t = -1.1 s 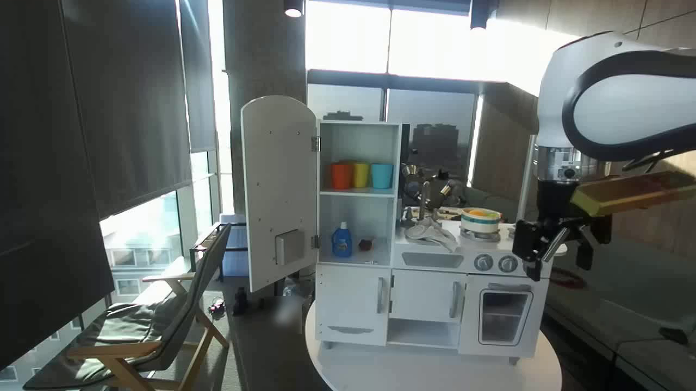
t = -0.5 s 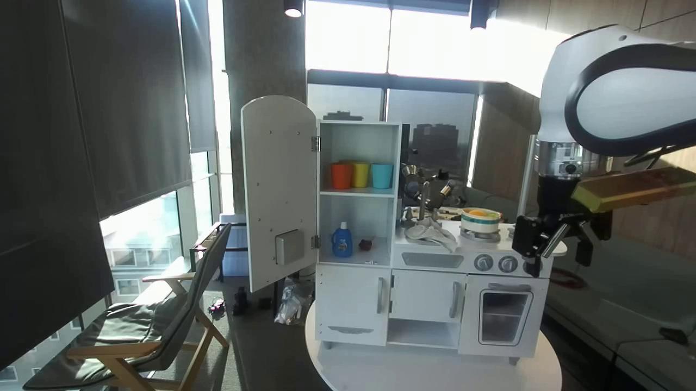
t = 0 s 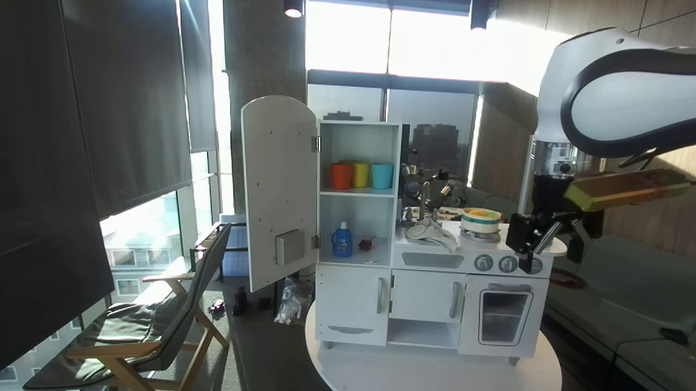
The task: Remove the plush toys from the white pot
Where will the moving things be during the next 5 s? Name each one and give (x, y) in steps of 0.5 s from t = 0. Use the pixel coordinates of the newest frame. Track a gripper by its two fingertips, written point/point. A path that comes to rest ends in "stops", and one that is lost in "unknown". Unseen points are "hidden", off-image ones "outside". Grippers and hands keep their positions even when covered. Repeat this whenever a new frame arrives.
gripper: (573, 259)/(528, 269) (526, 232)/(488, 234) (500, 207)/(466, 205) (494, 196)/(461, 193) (494, 198)/(462, 195) (491, 193)/(460, 192) (488, 199)/(460, 195) (488, 207)/(462, 201) (492, 211)/(467, 204) (495, 213)/(470, 206) (492, 220)/(466, 214)

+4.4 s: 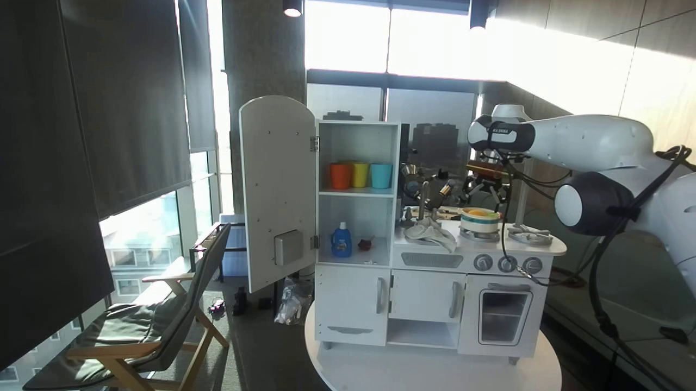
orange plush toy: (477, 217) (477, 217) (477, 217) (478, 214) (482, 206) (474, 189) (451, 186) (430, 202) (427, 216) (425, 223) (426, 224)
green plush toy: hidden hidden hidden hidden (495, 201) (486, 188) (463, 185) (440, 199) (438, 214) (438, 224) (442, 228)
gripper: (496, 212)/(471, 205) (491, 219)/(466, 212) (492, 222)/(470, 216) (484, 218)/(476, 216) (486, 208)/(481, 206) (485, 187)/(480, 186) (452, 183)/(448, 181) (434, 201)/(430, 200) (431, 215)/(427, 214) (433, 224)/(423, 222) (441, 227)/(418, 221)

